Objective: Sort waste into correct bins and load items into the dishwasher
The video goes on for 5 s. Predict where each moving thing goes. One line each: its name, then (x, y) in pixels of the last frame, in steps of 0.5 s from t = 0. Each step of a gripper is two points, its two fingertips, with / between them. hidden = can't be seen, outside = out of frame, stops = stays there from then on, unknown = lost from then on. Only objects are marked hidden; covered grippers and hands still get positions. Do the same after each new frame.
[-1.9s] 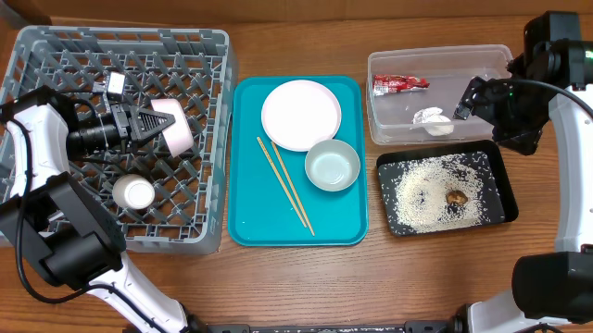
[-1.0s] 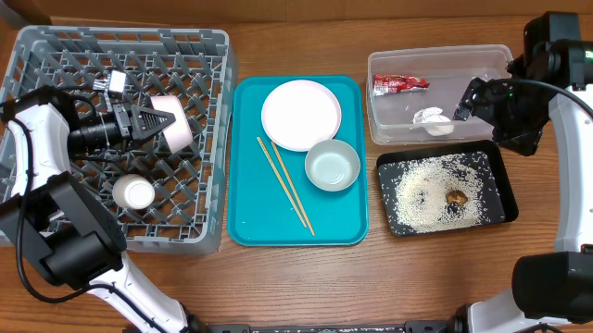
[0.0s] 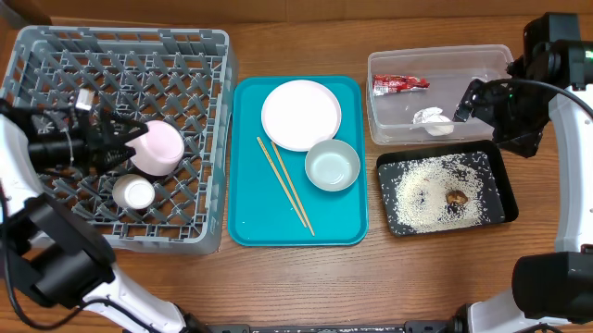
pale grey bowl: (332, 165) (332, 165) (332, 165) (332, 165) (314, 172) (313, 143) (232, 76) (194, 69) (174, 80) (166, 99) (165, 100)
robot's left gripper: (138, 148)/(150, 126) (218, 121)/(254, 122) (317, 140)/(351, 160) (334, 188)/(349, 200) (333, 191)/(333, 192) (336, 154)/(336, 155) (241, 82)/(241, 82) (198, 69)/(198, 69) (171, 76)/(171, 76) (125, 105)/(123, 86) (97, 103)/(103, 84)

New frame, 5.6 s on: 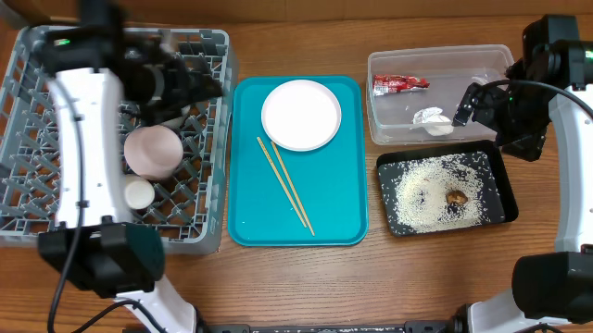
wooden chopstick: (282, 182) (282, 182) (282, 182) (281, 182) (280, 184) (277, 186) (267, 190) (259, 177) (229, 140) (193, 133) (196, 135)
robot's left gripper: (192, 112)/(231, 93) (210, 150)/(253, 134) (219, 166)/(269, 147) (245, 179)/(286, 163) (249, 192)/(288, 179) (247, 202)/(286, 189) (268, 197)/(269, 197) (266, 193)/(266, 193) (216, 134)/(217, 134) (196, 139)/(197, 139) (197, 138)/(206, 138)

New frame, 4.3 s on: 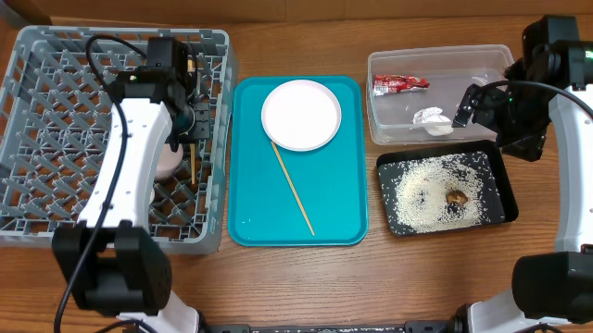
wooden chopstick: (293, 188) (293, 188) (293, 188) (293, 188) (292, 189) (280, 192) (242, 164) hidden hidden hidden hidden
pale pink plate: (301, 115) (301, 115) (301, 115) (301, 115) (301, 115) (309, 113) (315, 112) (315, 112) (315, 112) (315, 112) (313, 117)
robot's left gripper: (194, 135)/(194, 135) (197, 138)/(200, 138) (210, 140)/(225, 139) (265, 156)/(291, 152) (281, 188)/(299, 186) (281, 191)/(281, 191) (250, 156)/(250, 156) (201, 124)/(201, 124) (204, 125)/(226, 128) (291, 104)/(316, 120) (305, 141)/(328, 158)

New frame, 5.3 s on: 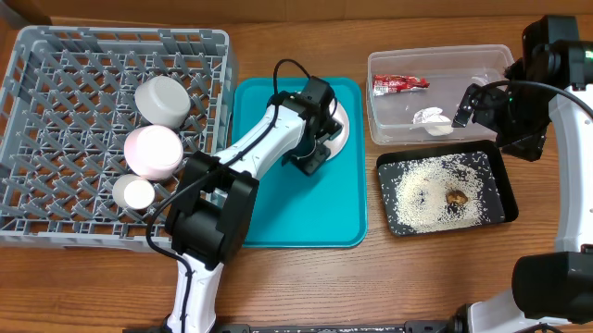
pale pink plate: (310, 126) (292, 123) (272, 119) (246, 105) (219, 92) (213, 97) stops
robot's left gripper: (302, 161)/(313, 170) (304, 168)/(304, 168) (293, 116)/(293, 116) (244, 82)/(244, 82) (227, 81)/(227, 81) (194, 96)/(217, 84) (161, 119)/(200, 104) (153, 155)/(200, 142) (150, 178)/(199, 165) (150, 192)/(204, 188) (146, 203)/(202, 198)
robot's right gripper: (453, 126)/(502, 149) (453, 127)/(502, 150) (453, 127)/(502, 150) (453, 128)/(502, 151) (453, 131)/(502, 153) (453, 130)/(502, 153) (411, 93)/(457, 108) (384, 95)/(431, 101) (394, 108)/(443, 113) (417, 148)/(469, 148) (426, 180)/(479, 179)

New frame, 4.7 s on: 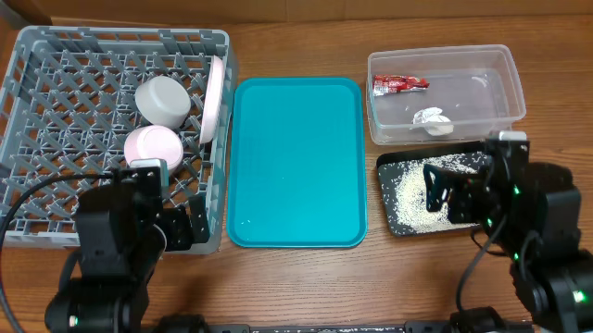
robot's left gripper: (146, 201)/(202, 197) (146, 203)/(202, 198) (146, 203)/(202, 198) (147, 204)/(202, 199) (147, 204)/(203, 199) (147, 204)/(203, 199) (147, 204)/(203, 199) (147, 204)/(203, 199) (145, 201)/(201, 196) (159, 194)/(209, 191) (163, 193)/(212, 191)
robot's right gripper: (426, 171)/(479, 170) (425, 179)/(478, 179) (427, 176)/(480, 176) (442, 170)/(495, 166) (434, 181)/(484, 175) (424, 190)/(473, 184) stops

